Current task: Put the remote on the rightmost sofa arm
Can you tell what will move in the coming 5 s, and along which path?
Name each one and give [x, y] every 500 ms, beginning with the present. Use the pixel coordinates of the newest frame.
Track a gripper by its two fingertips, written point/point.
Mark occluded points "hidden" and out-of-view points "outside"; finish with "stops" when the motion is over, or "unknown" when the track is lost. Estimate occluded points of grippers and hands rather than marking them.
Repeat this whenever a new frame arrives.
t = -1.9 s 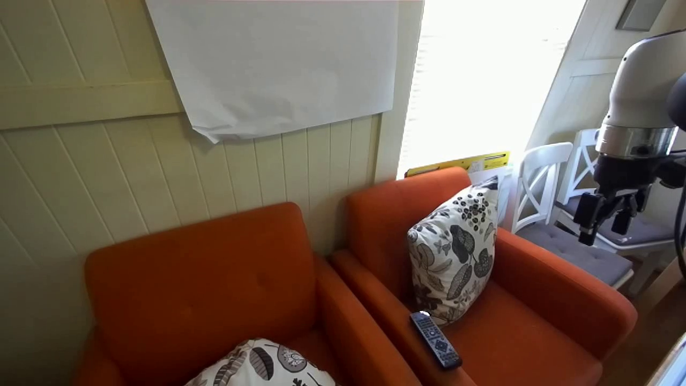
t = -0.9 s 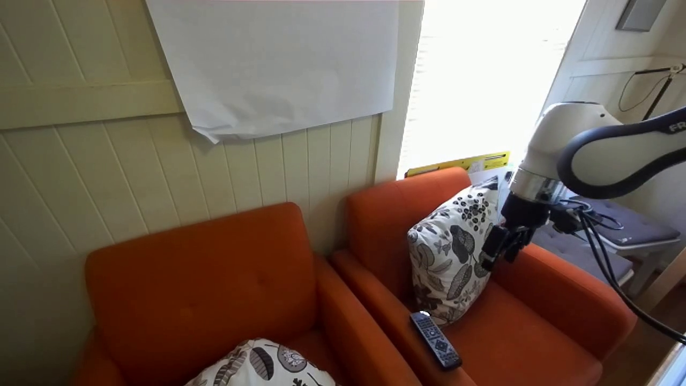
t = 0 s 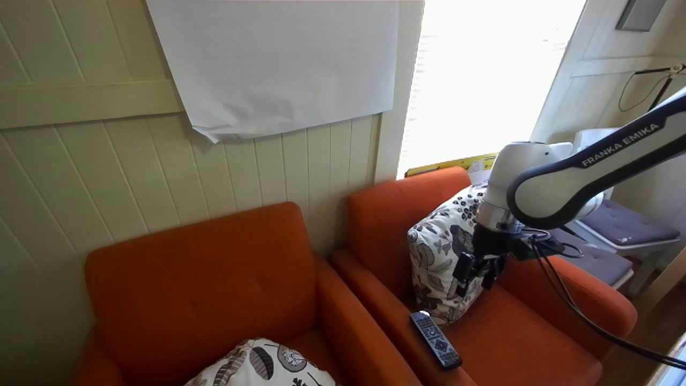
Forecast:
gripper: [485, 289]/[461, 296] [463, 306]/[438, 312] [454, 317]/[426, 320] [453, 312]/[424, 314] [444, 320]/[415, 322] [448, 315]/[419, 318] [447, 321]/[418, 326] [446, 323]/[417, 328] [446, 326]/[417, 332] [446, 327]/[417, 333] [443, 331]/[416, 337]

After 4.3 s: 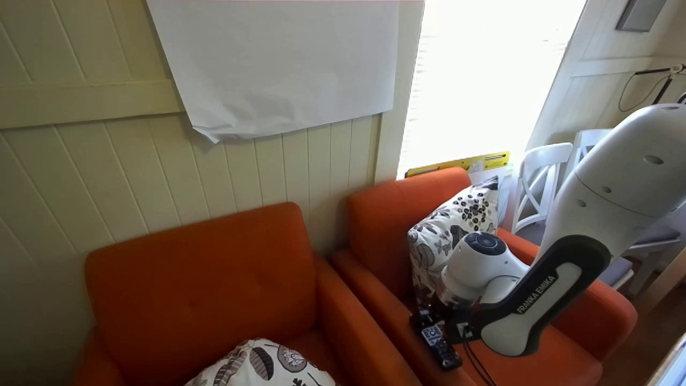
black remote control: [435, 339] [436, 340] [437, 341] [443, 332] [469, 283] [478, 268] [496, 249] [511, 234] [516, 231] [524, 227] [537, 225]
gripper: [445, 327]/[416, 333] [445, 330]/[416, 336] [437, 334]/[419, 338] [438, 333]/[421, 339] [464, 278]/[449, 287] [476, 263]/[462, 272] [492, 245]/[478, 252] [510, 228]/[498, 233] [518, 229]/[506, 233] [520, 223]/[509, 227] [536, 223]/[526, 226]

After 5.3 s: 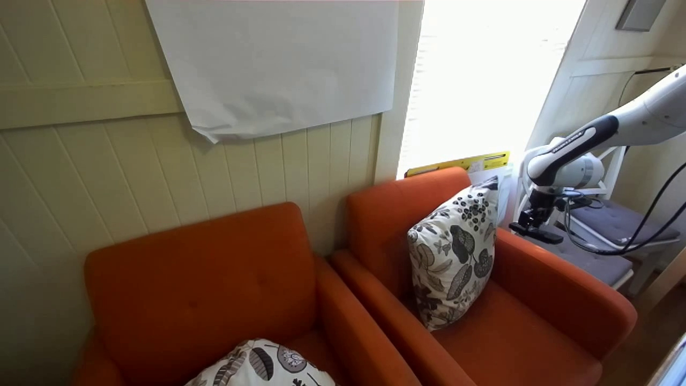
gripper: [534, 233]/[524, 236] [533, 233]/[523, 236] [530, 235]/[520, 238] [522, 238]/[511, 241] [524, 235]/[514, 240] [528, 237]/[519, 242] [528, 238]/[519, 243] [528, 239]/[519, 244] [530, 238]/[518, 245] [534, 234]/[518, 240] [565, 217]/[548, 224]

